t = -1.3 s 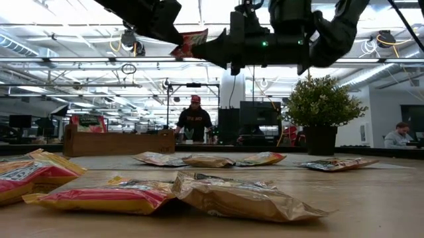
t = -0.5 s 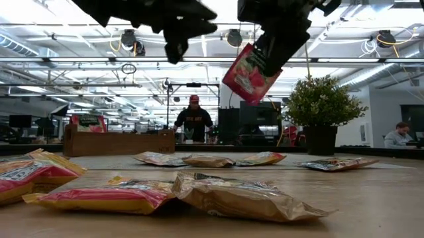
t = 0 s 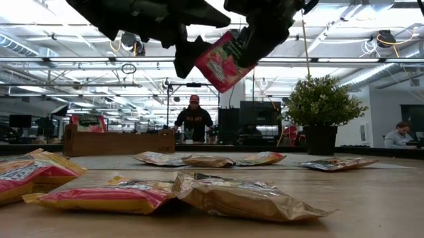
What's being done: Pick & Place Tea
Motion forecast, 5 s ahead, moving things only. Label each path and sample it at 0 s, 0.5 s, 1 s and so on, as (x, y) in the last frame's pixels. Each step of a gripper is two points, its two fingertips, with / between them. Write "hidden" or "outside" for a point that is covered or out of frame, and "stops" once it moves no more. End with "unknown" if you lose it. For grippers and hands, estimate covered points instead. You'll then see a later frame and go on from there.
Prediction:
red tea packet: (225, 62) (190, 70) (155, 78) (120, 87) (103, 108) (96, 124) (94, 131) (96, 127) (100, 120) stops
robot's left gripper: (229, 52)/(228, 23) (229, 46)/(229, 36) (196, 42)/(196, 42) (120, 71)/(120, 71) (106, 89)/(106, 89) (99, 109)/(99, 109) (99, 120)/(100, 120) (102, 109)/(109, 110) (106, 92)/(114, 90) (106, 43)/(111, 31) (106, 43)/(111, 31)
robot's right gripper: (241, 66)/(241, 66) (239, 65)/(239, 65) (248, 69)/(248, 70) (249, 73)/(249, 73) (249, 73)/(249, 73) (243, 70)/(243, 70) (243, 70)/(243, 70) (243, 70)/(243, 70) (238, 70)/(238, 70) (170, 73)/(170, 73) (117, 96)/(117, 96)

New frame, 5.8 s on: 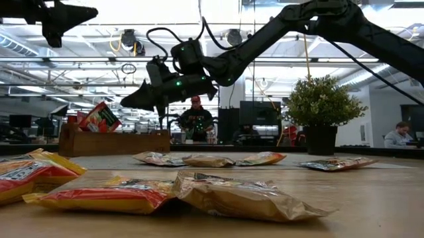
red tea packet: (100, 120) (100, 120) (100, 120) (100, 120) (100, 120) (100, 120) (100, 120) (101, 119) (95, 125) (90, 129) (90, 126)
robot's left gripper: (99, 10)/outside (97, 39)/(102, 26) (95, 37)/(102, 28) outside (119, 72)/(123, 68) (98, 104)/(112, 101) (94, 117)/(103, 117) (95, 111)/(96, 111) (92, 106)/(92, 106) (79, 124)/(80, 124) (81, 112)/(84, 113)
robot's right gripper: (120, 100)/(120, 100) (135, 41)/(135, 41) (234, 34)/(234, 34) (267, 41)/(267, 41) (277, 68)/(277, 68) stops

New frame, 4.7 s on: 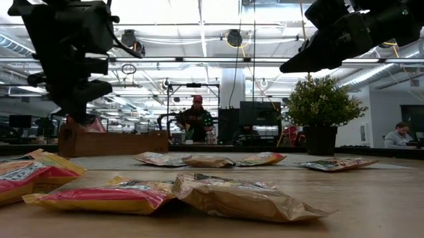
red tea packet: (89, 130) (91, 124) (93, 119) stops
red tea packet: hidden hidden hidden hidden hidden hidden hidden hidden hidden (27, 134) (104, 45)
robot's left gripper: (81, 122)/(82, 122) (78, 105)/(82, 107) (90, 80)/(94, 79) outside outside outside outside outside outside (10, 136)/(9, 136) (114, 51)/(114, 52)
robot's right gripper: (279, 69)/(278, 69) (279, 69)/(278, 69) (279, 69)/(278, 69) (279, 70)/(279, 70) (278, 68)/(278, 68) (278, 68)/(278, 68) (278, 68)/(278, 68) (279, 69)/(278, 69) (279, 69)/(278, 69) (279, 69)/(278, 69) (275, 78)/(275, 79)

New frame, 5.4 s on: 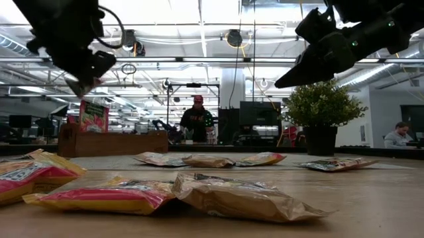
red tea packet: (93, 118) (97, 124) (99, 123) (100, 121) (100, 120) (99, 119) (99, 119) (93, 121) (87, 126) stops
red tea packet: (83, 86) (86, 109) (82, 124) (78, 128) (79, 127) (79, 127) (79, 127) (78, 127) (76, 128) (75, 128) (73, 126)
robot's left gripper: (88, 82)/(88, 83) (94, 105)/(94, 105) (91, 120)/(92, 121) (90, 122)/(97, 123) (90, 120)/(97, 121) (98, 100)/(104, 101) (135, 113)/(140, 113) (98, 118)/(104, 120) (91, 131)/(96, 133) (87, 134)/(93, 137) (92, 113)/(97, 116)

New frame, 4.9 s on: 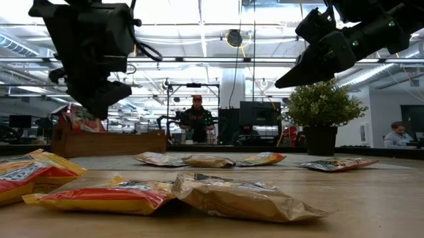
red tea packet: (85, 123) (84, 124) (78, 125) (76, 124) stops
red tea packet: (73, 126) (73, 126) (68, 128) (66, 127) stops
robot's left gripper: (98, 117)/(103, 120) (84, 117)/(89, 120) (75, 138)/(79, 141) (75, 140)/(80, 144) (83, 120)/(88, 123) (124, 58)/(127, 57) outside outside (115, 11)/(113, 4) stops
robot's right gripper: (274, 85)/(273, 85) (274, 85)/(273, 85) (274, 85)/(273, 85) (274, 85)/(273, 85) (274, 85)/(274, 85) (274, 86)/(274, 86) (274, 85)/(274, 85) (274, 86)/(274, 86) (276, 86)/(275, 86) (351, 6)/(324, 23) (346, 158)/(321, 150)

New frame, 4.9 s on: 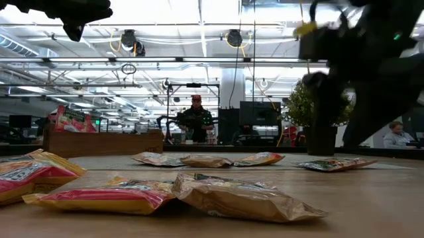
orange and black snack packet: (337, 164) (332, 164) (357, 167) (362, 166) (371, 168) (380, 173) (380, 173) (379, 173) (381, 172) (384, 172) (387, 171)
large tan snack packet: (245, 198) (245, 198) (245, 198) (245, 198) (245, 198) (244, 197) (239, 195) (235, 193) (226, 190) (217, 186) (207, 183)
red and yellow snack packet: (106, 196) (106, 196) (106, 196) (106, 196) (106, 196) (106, 196) (104, 196) (102, 196) (100, 197) (98, 197) (96, 197)
orange and yellow snack packet: hidden hidden hidden hidden hidden hidden hidden (392, 206) (372, 198) (348, 188) (323, 178)
brown snack packet: (207, 161) (207, 161) (215, 162) (214, 161) (211, 160) (207, 161) stops
robot's right gripper: (343, 147)/(316, 138) (356, 182)/(332, 175) (350, 159)/(337, 160) (377, 187)/(351, 182) (353, 153)/(329, 156) (403, 111)/(361, 117) outside outside (317, 150)/(286, 132) (319, 180)/(290, 170) outside/(337, 231)

